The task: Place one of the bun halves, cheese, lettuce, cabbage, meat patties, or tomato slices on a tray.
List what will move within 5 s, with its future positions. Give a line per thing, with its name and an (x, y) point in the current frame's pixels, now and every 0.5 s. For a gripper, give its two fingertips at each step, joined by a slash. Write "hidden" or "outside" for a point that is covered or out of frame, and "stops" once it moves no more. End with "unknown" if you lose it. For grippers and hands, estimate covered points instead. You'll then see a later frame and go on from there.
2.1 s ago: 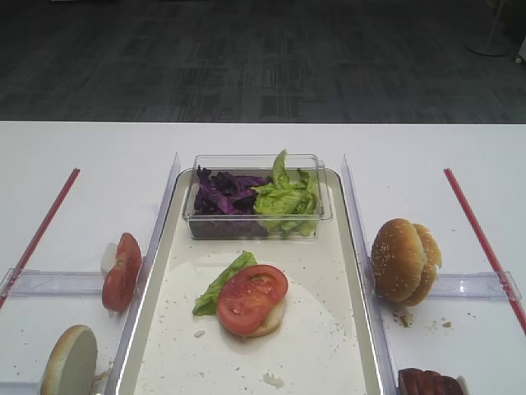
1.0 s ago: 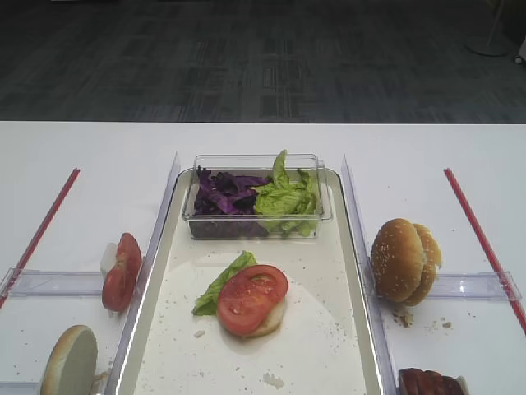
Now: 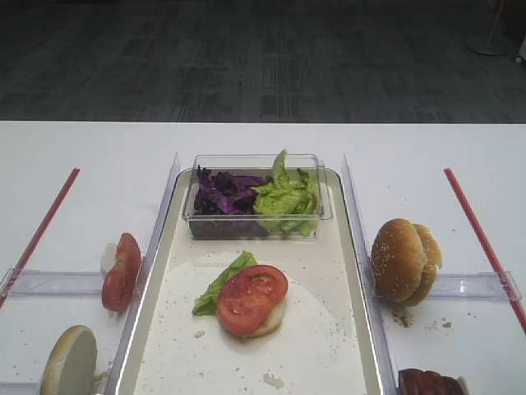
round meat patty slice: (416, 390) (416, 390) (416, 390) (416, 390) hidden hidden hidden hidden hidden hidden (403, 378)

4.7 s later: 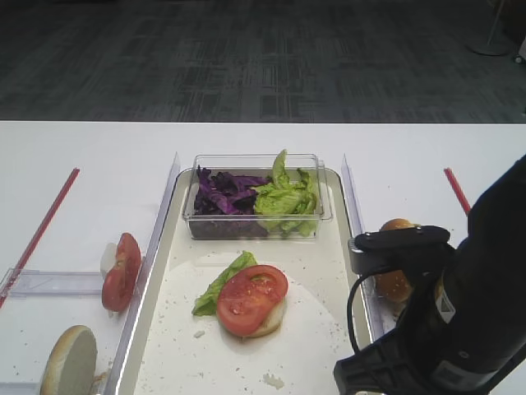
round meat patty slice: hidden (403, 378) (408, 367) (381, 331) (354, 296) (334, 258) (332, 252) (292, 256) (248, 257) (235, 274) (241, 287)
black robot gripper: outside (399, 379)/(413, 379) (406, 366)/(418, 365) (379, 332)/(390, 330) (351, 297)/(361, 296) (331, 261)/(340, 260) (330, 256)/(339, 255) (288, 257)/(297, 259) (244, 255)/(252, 259) (229, 273)/(237, 277) (230, 288)/(253, 289)

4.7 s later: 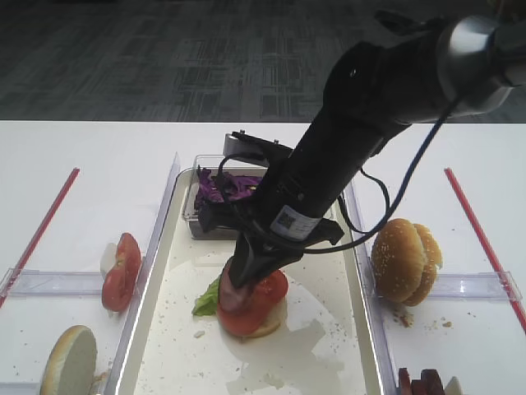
round meat patty slice: (238, 285) (243, 288) (248, 292) stops
black robot gripper: (232, 285)/(240, 289) (229, 290)/(261, 290) (227, 296)/(281, 291) (223, 296)/(293, 287) (219, 263)/(293, 256) (216, 221)/(295, 218) (252, 215)/(332, 203) (295, 212)/(375, 190) (360, 190)/(440, 176) (419, 183)/(480, 173) (477, 179)/(515, 172)

